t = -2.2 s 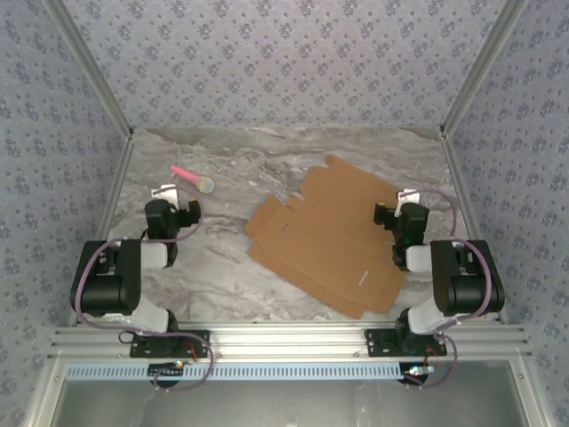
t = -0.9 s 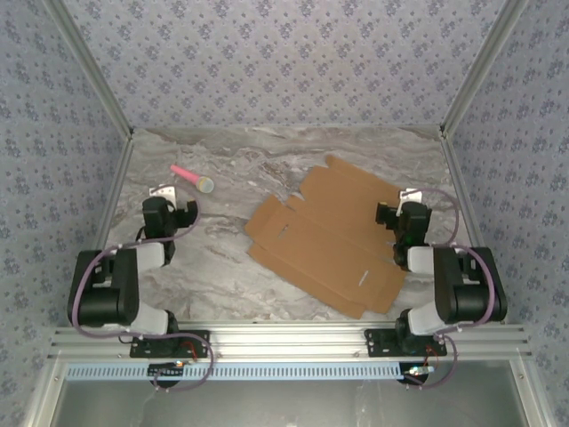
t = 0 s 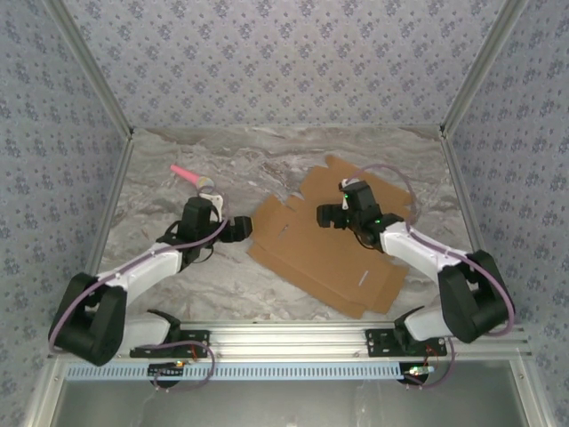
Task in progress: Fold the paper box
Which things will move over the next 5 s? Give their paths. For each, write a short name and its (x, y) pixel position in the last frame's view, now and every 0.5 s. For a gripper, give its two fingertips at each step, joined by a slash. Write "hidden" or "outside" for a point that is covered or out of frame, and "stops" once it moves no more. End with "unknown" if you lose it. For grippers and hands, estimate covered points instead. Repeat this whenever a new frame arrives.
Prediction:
brown cardboard box: (333, 235) (333, 235) (329, 220) (312, 191) (304, 181) (307, 188) (311, 196) (316, 191) (331, 177) (330, 170) (329, 163)
robot's left gripper: (225, 223)/(249, 222) (247, 228)/(256, 228) (257, 212)/(257, 212) (243, 170)/(243, 170) (235, 156)/(235, 157) (243, 155)/(243, 155) (245, 158)/(246, 158) (246, 150)/(248, 156) (200, 131)/(222, 156) (218, 147)/(234, 167) (226, 162)/(233, 174)
robot's right gripper: (323, 211)/(352, 210) (308, 213)/(336, 208) (304, 198)/(331, 189) (306, 169)/(331, 149) (302, 166)/(321, 135) (296, 158)/(308, 120) (288, 161)/(290, 138) (292, 153)/(292, 152) (337, 129)/(337, 128) (354, 114)/(355, 113) (356, 111)/(357, 110)

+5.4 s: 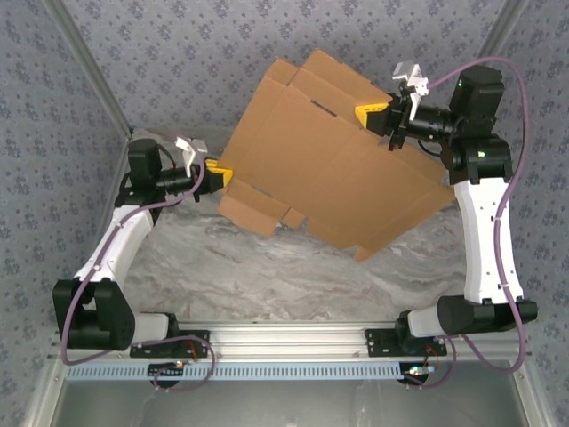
brown cardboard box: (329, 157) (315, 147) (292, 129) (279, 143) (280, 160) (291, 166) (295, 169) (297, 168) (296, 164) (295, 157) (298, 155)
robot's left gripper: (231, 169)/(232, 173) (227, 160)/(228, 161) (207, 149)/(207, 149) (206, 147)/(206, 147) (212, 128)/(212, 129) (221, 133)/(221, 133) (224, 136)/(224, 136) (225, 137)/(225, 137) (226, 134)/(226, 136) (178, 107)/(204, 141) (186, 115)/(209, 145)
robot's right gripper: (358, 110)/(358, 109) (355, 127)/(376, 109) (363, 124)/(394, 102) (314, 147)/(330, 110) (304, 147)/(315, 108) (304, 150)/(311, 119) (303, 144)/(305, 132) (307, 143)/(309, 132) (308, 142)/(308, 141) (333, 136)/(333, 135) (352, 138)/(352, 137)

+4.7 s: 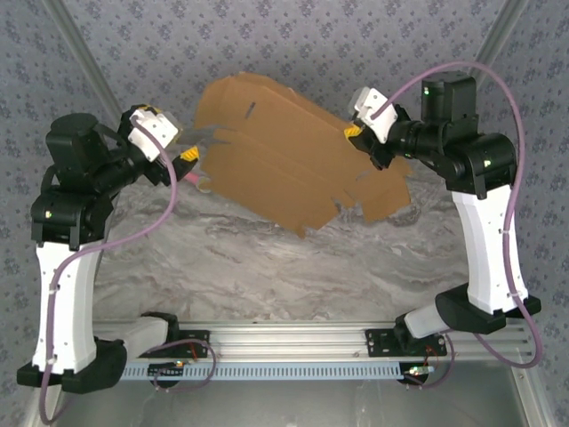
brown cardboard box: (294, 155) (294, 155) (288, 155) (283, 160) (275, 173) (281, 187) (295, 208) (307, 220) stops
robot's left gripper: (165, 116)/(195, 147) (199, 114)/(217, 144) (221, 111)/(225, 126) (225, 132)/(225, 133) (223, 132)/(223, 132) (224, 144)/(224, 144) (233, 167)/(235, 166) (226, 178)/(236, 174) (296, 215)/(305, 218) (302, 219)/(309, 222) (306, 216)/(311, 218)
robot's right gripper: (347, 132)/(348, 131) (355, 138)/(355, 137) (353, 138)/(354, 137) (349, 139)/(349, 138) (338, 124)/(338, 124) (339, 136)/(339, 136) (338, 167)/(339, 166) (349, 182)/(349, 181) (351, 179)/(351, 179) (351, 179)/(351, 178) (346, 179)/(346, 179)

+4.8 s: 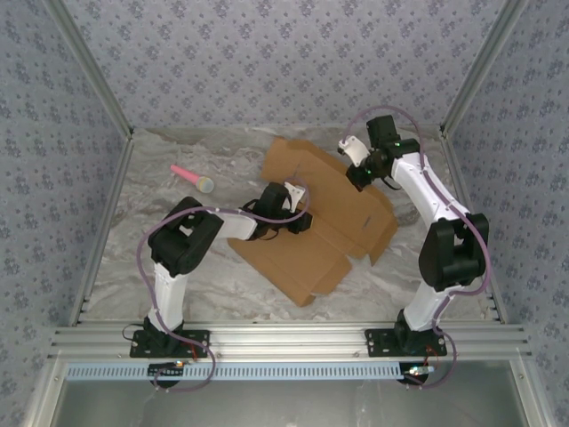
brown cardboard box: (311, 222) (306, 228) (304, 228) (301, 229) (301, 230) (304, 230) (304, 232) stops
robot's left gripper: (306, 218)/(311, 220) (306, 215)/(311, 217) (304, 216)/(310, 219) (292, 220)/(302, 223) (262, 214)/(273, 215) (235, 202)/(250, 201) (247, 168)/(264, 168) (265, 161)/(281, 163) (278, 165)/(291, 164) (282, 165)/(292, 161) (254, 186)/(269, 185)
robot's right gripper: (350, 177)/(351, 177) (334, 190)/(335, 189) (335, 189)/(336, 188) (333, 186)/(334, 185) (330, 183)/(330, 183) (339, 183)/(339, 182) (335, 187)/(335, 187) stops

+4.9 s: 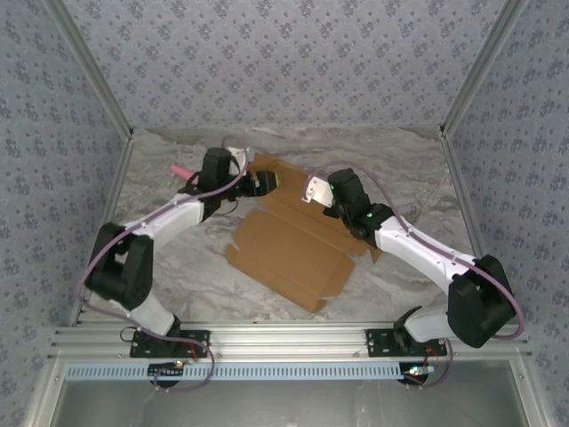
brown cardboard box: (300, 233) (303, 235) (304, 236) (304, 236) (303, 237) (302, 238) (301, 239) (304, 240) (309, 238) (314, 237) (317, 235)
robot's left gripper: (262, 181)/(277, 179) (252, 200)/(268, 201) (255, 207)/(271, 209) (270, 201)/(282, 204) (281, 208)/(292, 212) (255, 190)/(269, 195) (203, 183)/(220, 179) (212, 178)/(227, 174) (232, 178)/(245, 177) (243, 186)/(255, 186) (253, 188)/(263, 191)

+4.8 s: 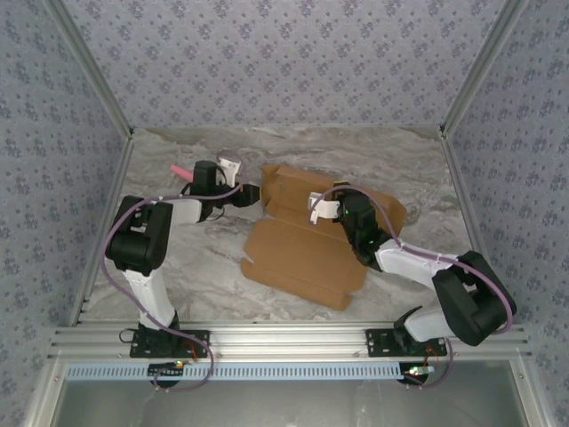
robot's left gripper: (250, 188)/(261, 191) (258, 190)/(267, 194) (264, 196)/(273, 202) (272, 187)/(281, 193) (276, 185)/(285, 191) (277, 183)/(285, 187) (277, 181)/(282, 183) (277, 179)/(281, 180) (271, 180)/(283, 183) (264, 186)/(283, 192) (244, 184)/(263, 189)

